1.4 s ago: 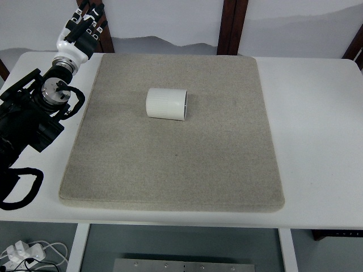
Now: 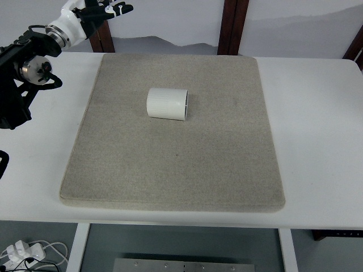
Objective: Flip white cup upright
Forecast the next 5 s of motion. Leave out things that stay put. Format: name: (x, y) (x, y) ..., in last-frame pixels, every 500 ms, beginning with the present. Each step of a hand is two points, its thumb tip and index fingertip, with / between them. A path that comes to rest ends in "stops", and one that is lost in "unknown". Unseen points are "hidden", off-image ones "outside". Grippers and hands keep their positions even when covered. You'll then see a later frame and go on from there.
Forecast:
white mug: (167, 104) (167, 104) (167, 104) (167, 104) (167, 104) (167, 105) (168, 105) (169, 78) (166, 52) (151, 46) (133, 42)
black and white robot hand: (133, 7)/(121, 0) (142, 64)/(153, 24) (145, 96)/(171, 56) (153, 106)/(180, 71) (160, 114)/(186, 81) (162, 118)/(187, 87) (165, 119)/(188, 92) (169, 92)/(182, 59) (167, 64)/(167, 27) (152, 55)/(143, 22) (135, 50)/(120, 22)

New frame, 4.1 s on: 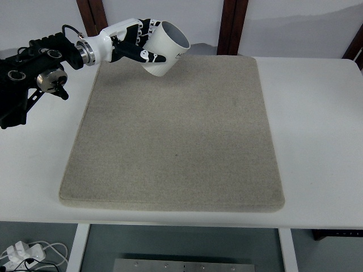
white mug: (165, 49) (148, 45) (130, 41) (135, 60) (144, 83) (153, 88) (161, 90) (159, 89) (159, 88) (150, 101) (150, 101)
black and white robot hand: (166, 60)/(163, 23) (149, 55)/(139, 22) (132, 50)/(115, 22) (135, 69)/(122, 39) (143, 93)/(135, 60) (152, 98)/(146, 65) (160, 100)/(155, 66) (159, 100)/(154, 66) (159, 99)/(158, 61) (160, 91)/(160, 52) (141, 45)/(134, 8)

